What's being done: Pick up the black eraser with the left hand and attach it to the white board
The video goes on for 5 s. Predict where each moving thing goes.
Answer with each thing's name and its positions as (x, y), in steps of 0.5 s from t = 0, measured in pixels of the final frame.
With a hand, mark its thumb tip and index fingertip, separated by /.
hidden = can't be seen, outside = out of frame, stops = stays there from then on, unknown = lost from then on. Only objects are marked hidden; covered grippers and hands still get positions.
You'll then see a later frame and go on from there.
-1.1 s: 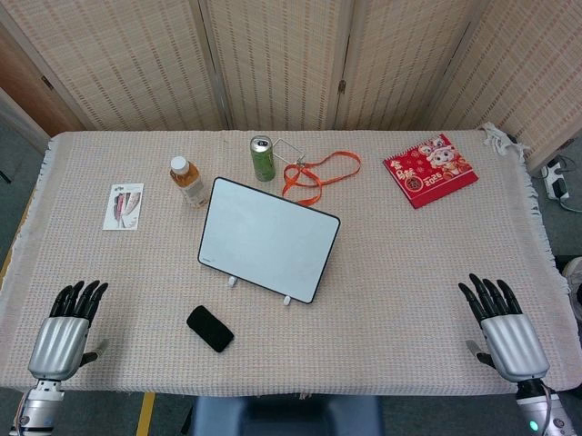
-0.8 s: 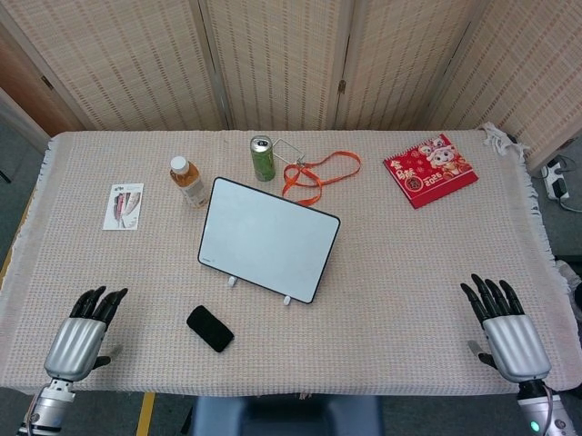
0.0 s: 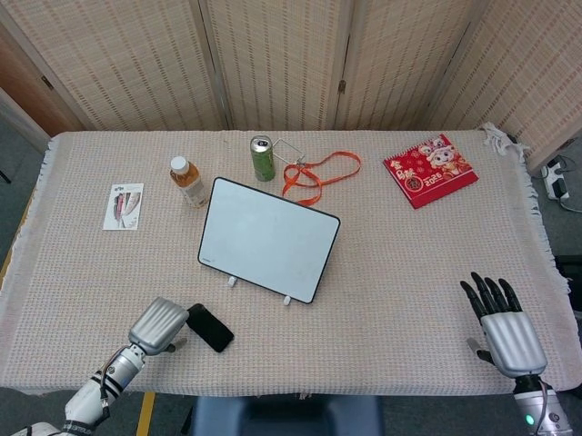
black eraser: (210, 329) (210, 329) (210, 329) (214, 310) (220, 277) (240, 254) (253, 245) (256, 241) stops
left robot hand: (175, 349)/(190, 319) (191, 350)/(220, 312) (194, 347)/(220, 312) (196, 332)/(219, 294) (206, 304)/(216, 265) (229, 283)/(235, 243) (243, 274)/(252, 234) (247, 271)/(260, 225) (249, 272)/(263, 219) (239, 276)/(252, 218) (222, 279)/(234, 217)
right robot hand: (477, 352)/(461, 282) (479, 352)/(463, 282) (479, 352)/(463, 282) (479, 352)/(463, 282) (479, 352)/(463, 282) (481, 354)/(465, 282) (485, 355)/(469, 282) stops

